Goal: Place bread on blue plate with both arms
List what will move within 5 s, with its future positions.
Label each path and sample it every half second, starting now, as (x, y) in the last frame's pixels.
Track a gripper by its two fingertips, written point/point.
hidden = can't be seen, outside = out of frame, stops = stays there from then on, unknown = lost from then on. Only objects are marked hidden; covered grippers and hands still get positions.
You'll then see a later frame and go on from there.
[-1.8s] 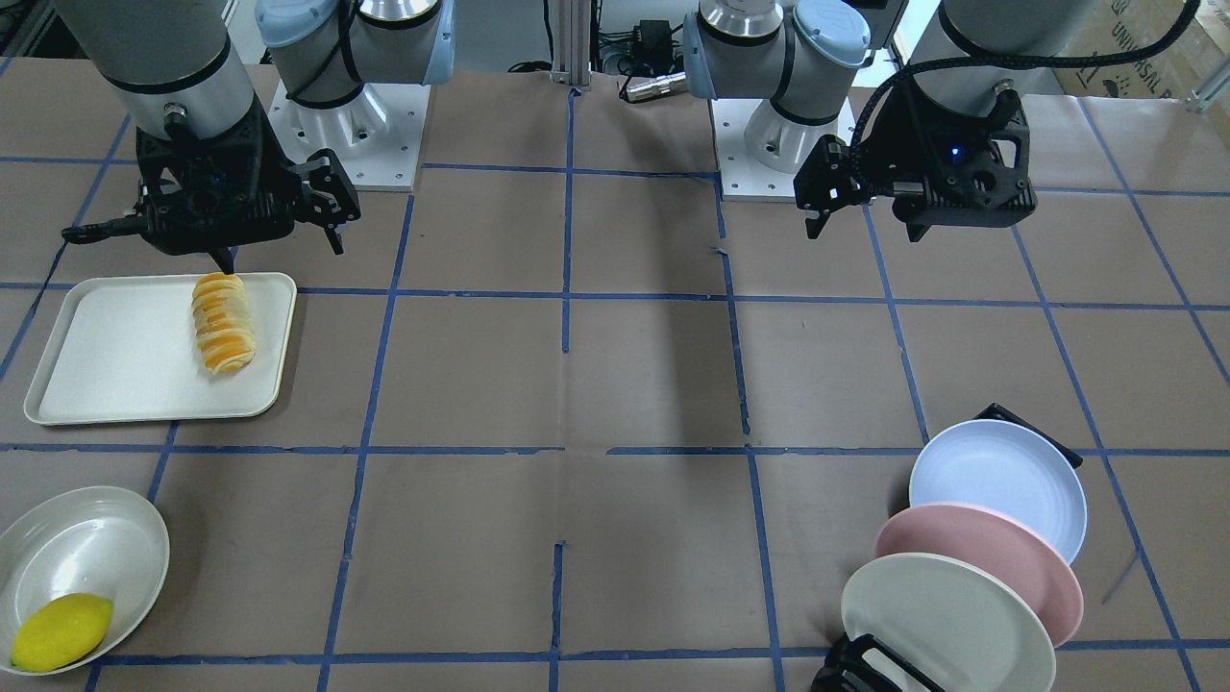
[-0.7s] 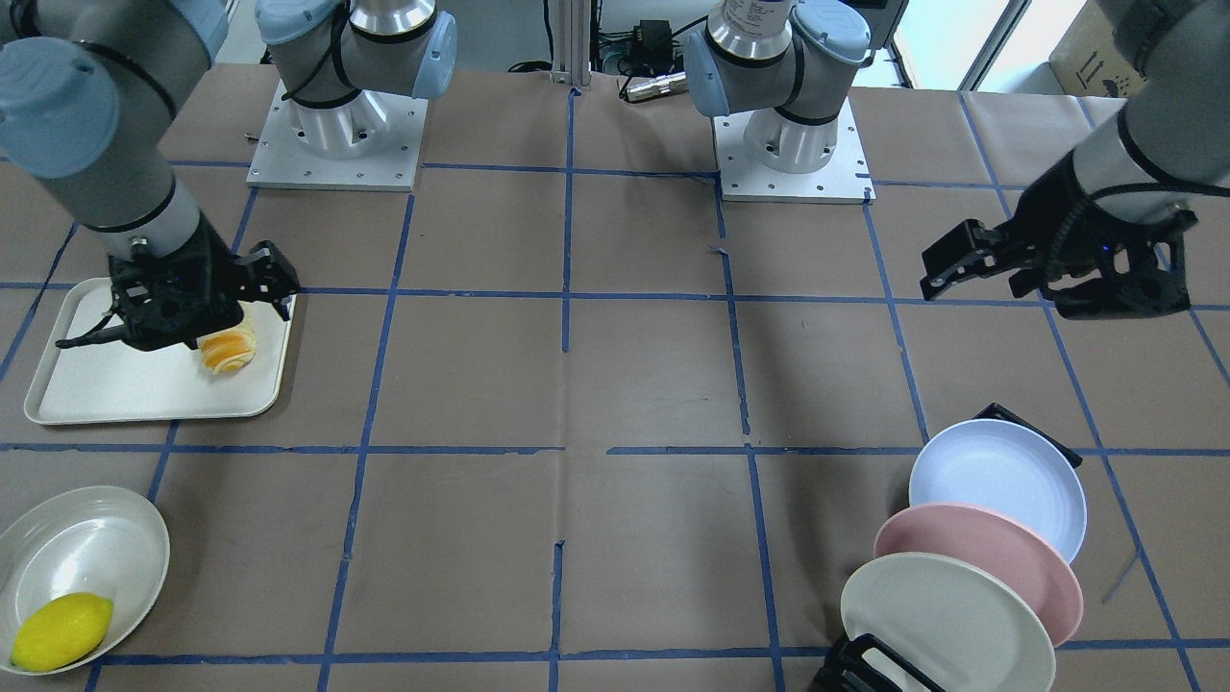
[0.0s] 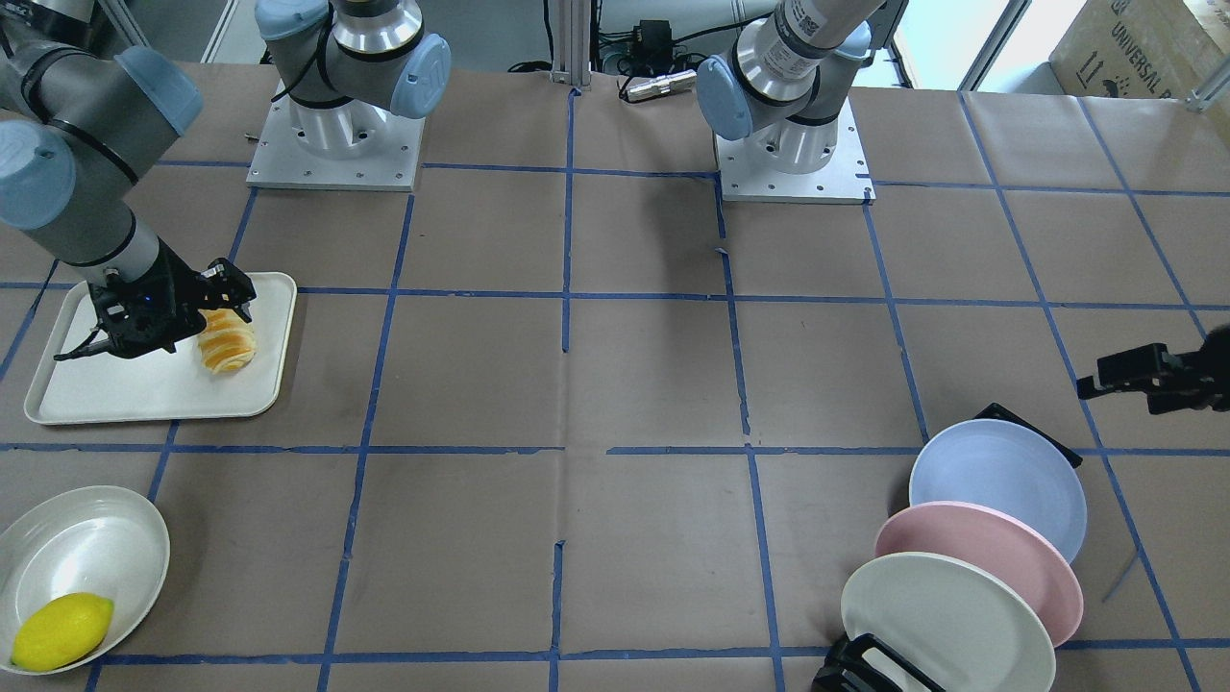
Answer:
striped yellow bread roll: (223, 321) (223, 321) (223, 321) (219, 321) (200, 321) (214, 291) (236, 253) (274, 223) (339, 213) (365, 237) (392, 264)
light blue plate: (997, 494) (997, 494) (997, 494) (999, 493) (1006, 489) (988, 447) (964, 396) (898, 359) (730, 367) (652, 412) (583, 458)
robot's left gripper: (1145, 404)/(1079, 390) (1134, 492)/(1080, 473) (1101, 520)/(1052, 501) (1079, 519)/(1048, 507) (1081, 516)/(1077, 515) (1124, 494)/(1122, 493) (1119, 417)/(1116, 416) (986, 372)/(983, 371) (823, 390)/(819, 389) (694, 449)/(691, 448) (647, 485)/(641, 482)
robot's right gripper: (244, 322)/(173, 349) (256, 329)/(188, 354) (250, 335)/(184, 358) (245, 344)/(199, 360) (213, 352)/(198, 356) (182, 320)/(167, 324) (199, 281)/(187, 283) (282, 249)/(269, 251) (336, 244)/(324, 244) (354, 248)/(343, 249) (388, 291)/(378, 292)

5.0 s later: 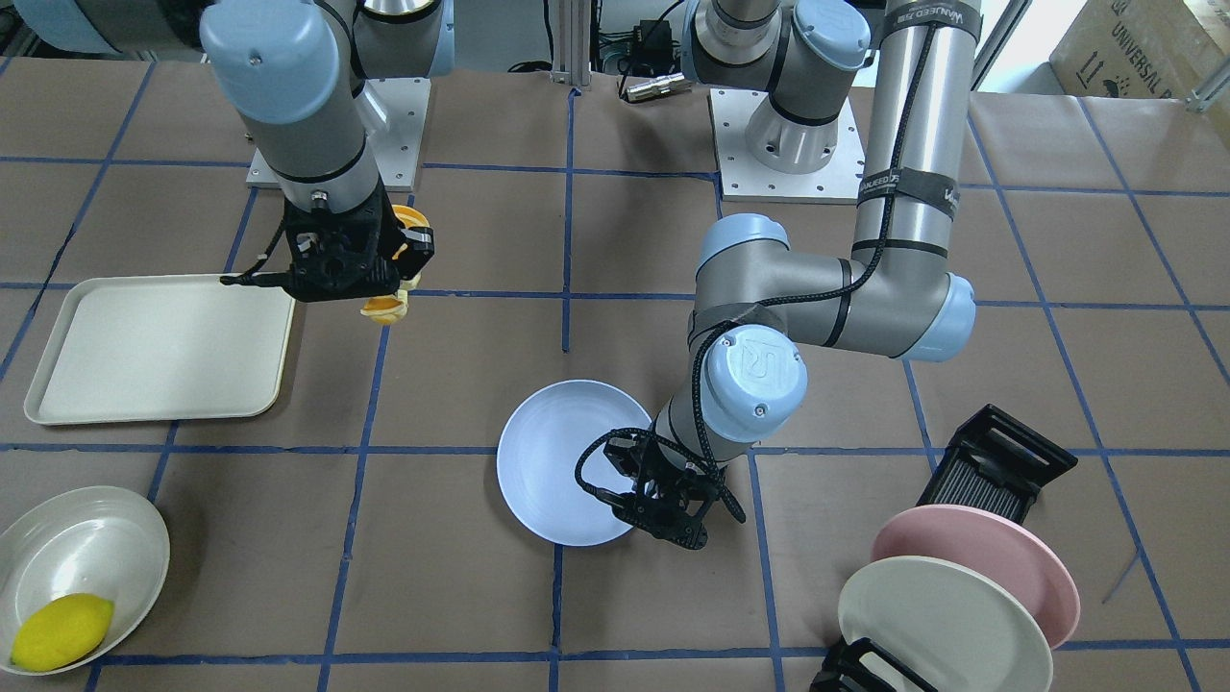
striped yellow bread roll: (394, 265) (457, 335) (541, 389) (566, 410) (572, 422) (577, 432) stops
robot's left gripper: (647, 488)/(640, 484) (737, 498)/(675, 477) (857, 389)/(770, 371) (882, 314)/(790, 299) (887, 300)/(796, 292) (889, 289)/(797, 282) (915, 264)/(819, 261) (923, 251)/(826, 248) (933, 223)/(833, 220) stops
robot's right gripper: (391, 296)/(381, 297) (449, 365)/(440, 366) (541, 422)/(533, 423) (579, 436)/(571, 438) (590, 451)/(582, 453) (598, 452)/(576, 456) (623, 448)/(553, 461) (602, 459)/(522, 481) (486, 427)/(394, 445) (409, 315)/(312, 326) (370, 242)/(275, 251)

